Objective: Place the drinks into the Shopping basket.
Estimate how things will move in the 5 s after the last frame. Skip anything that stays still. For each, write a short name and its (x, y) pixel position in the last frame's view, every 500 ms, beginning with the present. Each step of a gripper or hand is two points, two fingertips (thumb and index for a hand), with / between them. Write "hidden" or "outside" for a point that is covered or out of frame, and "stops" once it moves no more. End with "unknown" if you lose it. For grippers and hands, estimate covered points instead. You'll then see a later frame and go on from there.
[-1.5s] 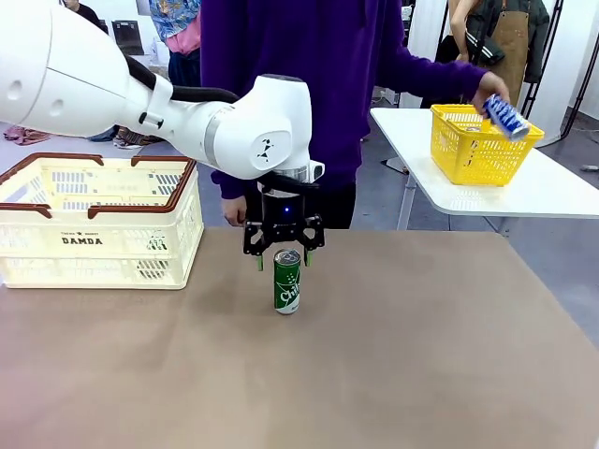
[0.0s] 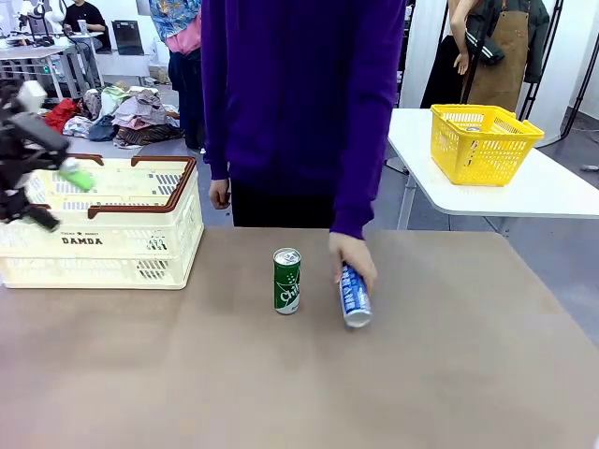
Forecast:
hand on the left: (226, 203)/(222, 208) (225, 205)/(221, 210) (225, 207)/(221, 212) (229, 211)/(226, 216) (237, 218)/(233, 222) (235, 208)/(231, 213) (242, 210)/(238, 215) (249, 218)/(245, 222) (247, 218)/(243, 222) (244, 214)/(239, 218) (235, 216)/(230, 220)
hand on the right: (337, 281)/(369, 291) (338, 262)/(369, 270) (340, 243)/(369, 249) (348, 230)/(369, 235) (361, 222)/(369, 225) (348, 218)/(354, 223) (357, 221)/(364, 225) (366, 223)/(373, 228) (363, 223)/(369, 227) (357, 219)/(363, 224) (343, 222)/(350, 226)
robot's left gripper: (84, 190)/(56, 227) (57, 194)/(39, 237) (85, 194)/(63, 235) (95, 190)/(69, 231) (148, 191)/(112, 227) (285, 215)/(238, 230) (312, 241)/(266, 243) (315, 251)/(271, 251) (308, 264)/(266, 265) (311, 270)/(268, 273) (304, 270)/(273, 273)

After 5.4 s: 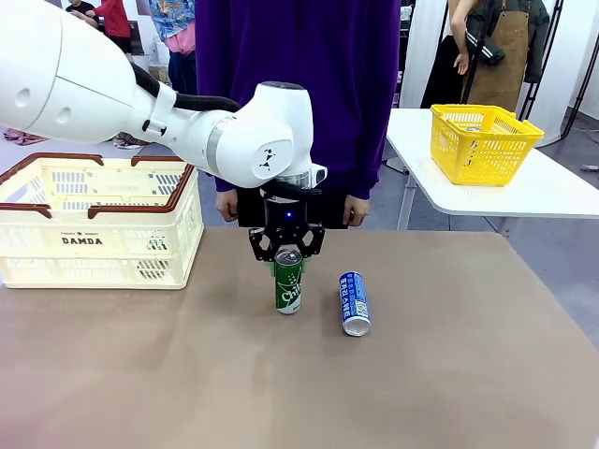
green soda can: (288, 282) (287, 264) (247, 223) (255, 227) (241, 185) (135, 111) (95, 142) (97, 180) (98, 207) (101, 221) (109, 246)
robot's left gripper: (301, 271)/(275, 273) (300, 252)/(274, 255) (266, 210)/(236, 212) (271, 214)/(241, 216) (252, 164)/(223, 166) (142, 98)/(113, 104) (104, 126)/(76, 133) (109, 172)/(83, 177) (113, 200)/(86, 204) (114, 213)/(88, 217) (117, 213)/(87, 217)

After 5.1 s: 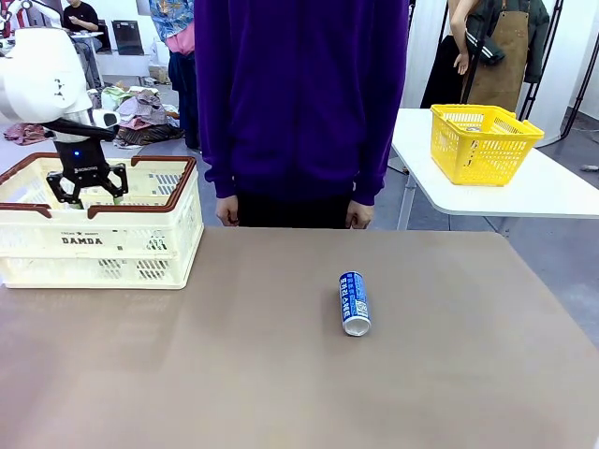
green soda can: (110, 251) (113, 258) (115, 266) stops
hand on the left: (235, 222)/(231, 225) (235, 222)/(232, 225) (236, 222)/(232, 225) (238, 222)/(233, 226) (242, 224)/(235, 228) (242, 224)/(236, 228) (241, 224)/(235, 227) (240, 223)/(235, 227) (254, 224)/(248, 228) (275, 225)/(267, 231) (281, 224)/(272, 231)
hand on the right: (347, 225)/(354, 228) (347, 225)/(353, 228) (346, 225)/(353, 228) (349, 223)/(355, 226) (352, 219)/(358, 223) (352, 219)/(358, 223) (351, 219)/(358, 223) (350, 220)/(357, 223) (351, 211)/(357, 215) (369, 181)/(374, 184) (447, 93)/(457, 91)
robot's left gripper: (118, 211)/(85, 216) (121, 203)/(77, 209) (137, 157)/(93, 170) (164, 108)/(132, 141) (88, 125)/(92, 175) (46, 129)/(59, 181) (25, 123)/(44, 178) (28, 125)/(45, 180) (28, 125)/(45, 180) (73, 114)/(76, 169) (266, 140)/(222, 169)

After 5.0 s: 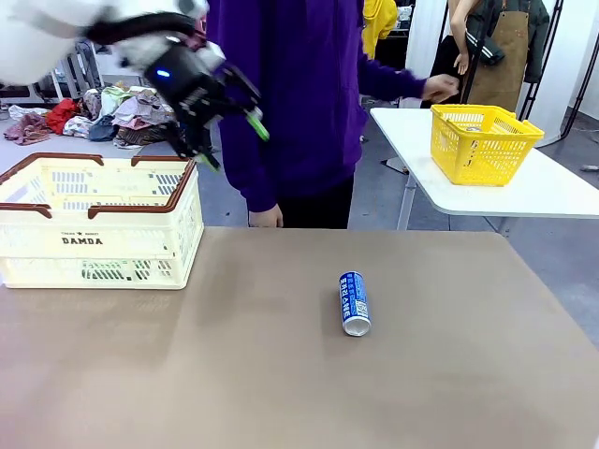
blue drink can: (471, 150) (478, 120) (485, 90) (492, 61) (395, 130) (312, 212) (270, 294) stops
hand on the left: (281, 224)/(272, 231) (273, 224)/(265, 230) (265, 224)/(257, 229) (257, 224)/(249, 227) (238, 222)/(232, 226) (228, 215)/(223, 220) (220, 199)/(215, 203) (220, 200)/(215, 204) (222, 204)/(217, 209) (223, 208)/(219, 213) (224, 209)/(219, 214)
hand on the right: (447, 93)/(457, 91) (460, 80)/(472, 84) (472, 67)/(487, 76) (485, 54)/(502, 69) (381, 126)/(403, 146) (294, 207)/(327, 223) (254, 292)/(286, 302) (253, 289)/(286, 301) (256, 272)/(291, 288) (262, 259)/(294, 278) (267, 265)/(288, 284)
robot's left gripper: (266, 140)/(222, 169) (332, 211)/(284, 213) (364, 253)/(318, 251) (366, 249)/(320, 247) (342, 227)/(293, 235) (158, 218)/(106, 238) (66, 214)/(31, 248) (76, 218)/(42, 251) (112, 239)/(72, 269) (115, 233)/(73, 265) (189, 208)/(141, 237)

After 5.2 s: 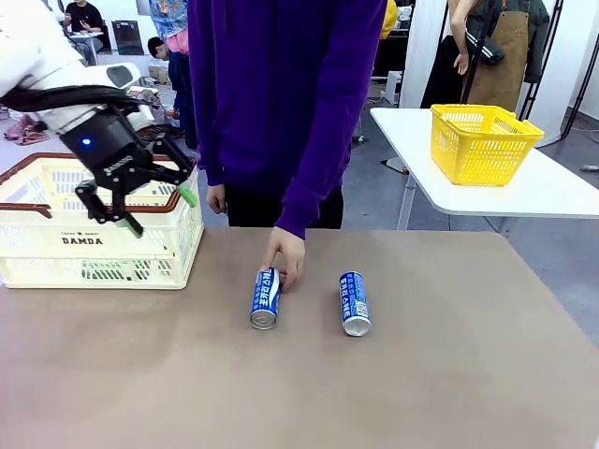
hand on the left: (223, 209)/(218, 213) (223, 209)/(218, 213) (224, 210)/(219, 214) (229, 215)/(225, 220) (242, 213)/(238, 218) (250, 211)/(245, 216) (247, 210)/(242, 215) (243, 210)/(237, 215) (247, 208)/(241, 212) stops
hand on the right: (262, 270)/(285, 288) (255, 272)/(283, 287) (267, 263)/(295, 277) (350, 223)/(360, 226) (361, 218)/(367, 224) (364, 220)/(370, 225) (373, 214)/(378, 219) (374, 210)/(380, 216) (379, 209)/(385, 214) (382, 208)/(388, 213) (375, 208)/(380, 214)
robot's left gripper: (192, 205)/(144, 233) (154, 218)/(107, 249) (177, 226)/(129, 254) (143, 232)/(96, 266) (225, 225)/(174, 253) (331, 240)/(283, 248) (376, 273)/(331, 280) (374, 287)/(331, 289) (374, 296)/(331, 295) (370, 301)/(333, 299) (366, 302)/(341, 301)

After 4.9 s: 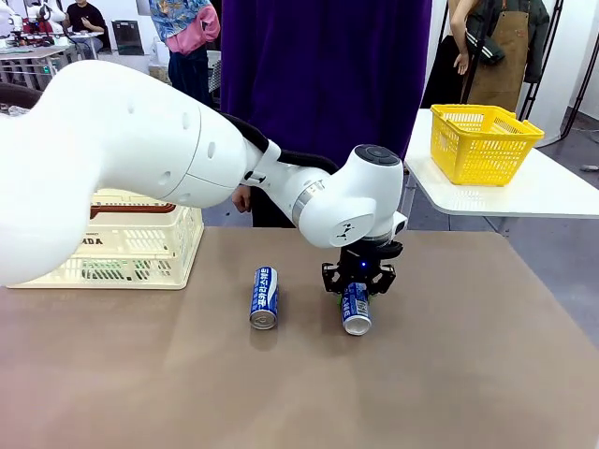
blue drink can: (356, 303) (354, 300) (350, 253) (343, 234) (344, 234) (281, 183) (170, 118) (94, 139) (85, 151) (102, 167) (114, 186)
hand on the right: (376, 208)/(382, 213) (368, 210)/(373, 216) (364, 208)/(371, 213) (363, 209)/(370, 213) (365, 213)/(371, 218) (366, 218)/(373, 224) (364, 222)/(372, 227) (359, 221)/(366, 227) (354, 222)/(361, 227) (358, 223)/(366, 227) (366, 223)/(373, 227)
robot's left gripper: (366, 303)/(341, 301) (364, 300)/(340, 298) (359, 255)/(333, 253) (360, 229)/(328, 227) (363, 233)/(332, 231) (323, 182)/(294, 184) (193, 116)/(166, 120) (98, 144)/(71, 153) (105, 148)/(79, 157) (130, 178)/(105, 180) (135, 185)/(112, 186)

